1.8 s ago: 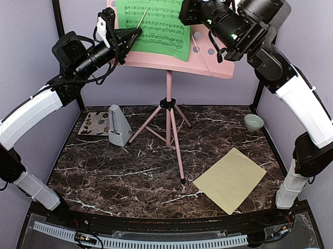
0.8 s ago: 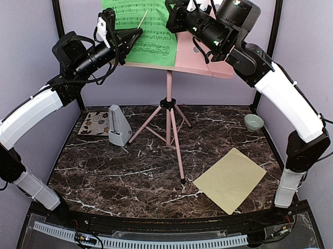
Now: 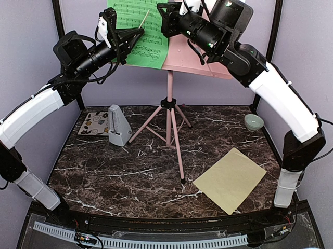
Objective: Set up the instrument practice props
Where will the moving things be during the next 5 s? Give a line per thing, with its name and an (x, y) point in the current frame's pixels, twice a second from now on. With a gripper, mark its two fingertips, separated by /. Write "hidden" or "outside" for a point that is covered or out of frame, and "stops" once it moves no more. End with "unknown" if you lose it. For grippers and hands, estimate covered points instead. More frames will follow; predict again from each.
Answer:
robot's left gripper: (143, 30)/(143, 31) (144, 30)/(144, 31) (144, 30)/(144, 30) (142, 26)/(148, 33) (141, 23)/(150, 32) (104, 22)/(118, 23) (98, 29)/(115, 26) (100, 10)/(119, 8) (97, 1)/outside (105, 6)/(126, 2) (102, 5)/(124, 2)
robot's right gripper: (158, 6)/(159, 6) outside (161, 0)/(161, 0) (160, 2)/(160, 2) (161, 1)/(162, 0) outside (158, 5)/(168, 1) outside outside outside outside

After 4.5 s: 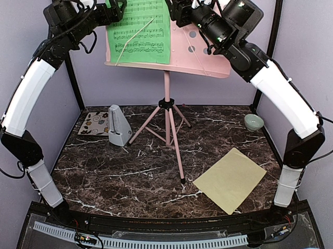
robot's left gripper: (105, 6)/(126, 2) (103, 5)/(125, 2) (93, 12)/(114, 9) (104, 36)/(122, 44) (131, 71)/(147, 94) (129, 99)/(141, 121) (147, 140)/(156, 150) (153, 144)/(160, 149) (154, 144)/(162, 148) (158, 138)/(165, 141) (152, 136)/(163, 141)
robot's right gripper: outside outside outside (211, 1)/(230, 4) (238, 30)/(254, 40) (239, 55)/(254, 65) (219, 108)/(229, 114) (197, 126)/(205, 129) (184, 127)/(190, 130) (182, 120)/(187, 123) (191, 115)/(197, 119)

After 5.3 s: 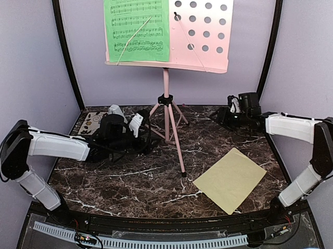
yellow sheet music: (231, 180) (231, 180) (225, 181) (220, 183) (214, 181) (209, 178) (205, 163) (201, 151) (198, 155) (203, 166) (215, 167)
robot's left gripper: (149, 131)/(161, 141) (177, 173)/(182, 193) (199, 186)/(198, 207) (208, 189)/(204, 207) (210, 184)/(208, 201) (209, 180)/(209, 189) (199, 160)/(199, 161) (185, 142)/(185, 142) (180, 146)/(180, 146) (187, 153)/(187, 154) (191, 149)/(190, 150)
robot's right gripper: (211, 117)/(218, 122) (237, 151)/(245, 159) (229, 156)/(237, 163) (221, 160)/(229, 166) (213, 165)/(221, 170) (214, 164)/(224, 171) (229, 126)/(238, 129) (235, 120)/(240, 114) (232, 139)/(231, 125) (223, 161)/(218, 147) (217, 156)/(217, 156)

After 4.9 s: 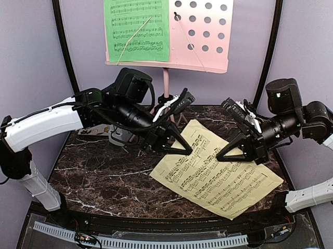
yellow sheet music: (215, 172) (212, 133) (211, 84) (209, 75) (202, 67) (174, 46) (133, 26) (132, 23) (139, 24) (151, 25) (166, 26)
robot's left gripper: (190, 151)/(190, 151) (164, 121)/(170, 135) (176, 100)/(186, 113) (179, 78)/(180, 79) (171, 58)/(173, 59) (149, 31)/(149, 31) (102, 2)/(102, 2) outside outside outside outside
robot's right gripper: (217, 158)/(217, 158) (223, 120)/(223, 120) (235, 65)/(235, 65) (239, 54)/(239, 54) (227, 48)/(227, 48) (225, 31)/(232, 35) (185, 33)/(197, 34) (177, 39)/(187, 39) (188, 35)/(188, 35) stops

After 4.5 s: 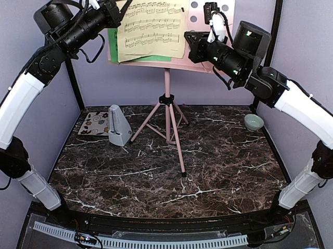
yellow sheet music: (152, 25) (167, 26) (181, 28) (194, 29) (197, 29) (199, 32) (198, 33) (197, 33) stops
robot's left gripper: outside outside (156, 5)/(156, 5) (167, 2)/(167, 1) (174, 3)/(174, 3) (179, 7)/(179, 7) (179, 8)/(179, 8) (175, 7)/(181, 9) (166, 9)/(173, 11) (169, 4)/(169, 4) (155, 10)/(165, 12)
robot's right gripper: (185, 34)/(185, 34) (186, 34)/(186, 34) (185, 34)/(185, 34) (184, 34)/(184, 34) (185, 35)/(185, 35) (187, 35)/(187, 35) (186, 35)/(189, 35) (185, 35)/(191, 34) (197, 26)/(208, 24) (206, 29)/(220, 28) (215, 27)/(232, 27)

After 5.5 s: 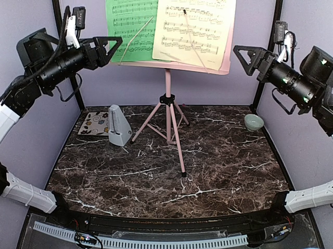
white metronome: (119, 127) (119, 127) (119, 127) (119, 127) (116, 133) (113, 145) (138, 159) (149, 161) (149, 161) (149, 161) (154, 161)
robot's left gripper: (107, 40)/(121, 39) (93, 102)/(114, 99) (101, 112)/(118, 113) (111, 110)/(123, 113) (106, 115)/(113, 116) (99, 126)/(107, 127) (124, 138)/(132, 141) (135, 140)/(150, 142) (106, 123)/(120, 119) (118, 159)/(126, 157) (132, 172)/(140, 171)
robot's right gripper: (235, 47)/(248, 51) (237, 93)/(250, 97) (216, 110)/(231, 113) (198, 110)/(214, 112) (187, 109)/(203, 109) (185, 109)/(200, 109) (186, 114)/(201, 113) (189, 117)/(204, 116) (192, 118)/(206, 116) (189, 124)/(203, 121) (177, 133)/(190, 125)

